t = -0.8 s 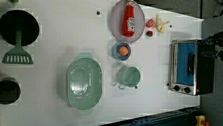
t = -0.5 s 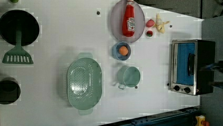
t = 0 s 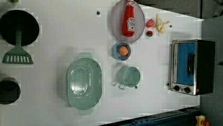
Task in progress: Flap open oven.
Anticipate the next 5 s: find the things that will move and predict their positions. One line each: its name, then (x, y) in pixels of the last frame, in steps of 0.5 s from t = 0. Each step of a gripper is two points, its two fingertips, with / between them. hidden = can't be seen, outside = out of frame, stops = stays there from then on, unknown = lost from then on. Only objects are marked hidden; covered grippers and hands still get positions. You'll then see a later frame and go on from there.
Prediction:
blue oven door with black handle: (185, 64) (185, 64) (185, 64) (185, 64) (185, 64) (185, 64) (185, 64) (184, 64) (177, 64) (171, 63) (168, 63)
robot gripper: (218, 64)/(222, 75) (208, 71)/(210, 74) (208, 70)/(209, 72) (210, 67)/(210, 68) (200, 68)/(200, 69) (197, 67)/(197, 68) (193, 66)/(193, 67) (189, 65)/(189, 66) (177, 65)/(177, 66) (166, 64)/(166, 66) (162, 61)/(162, 63)

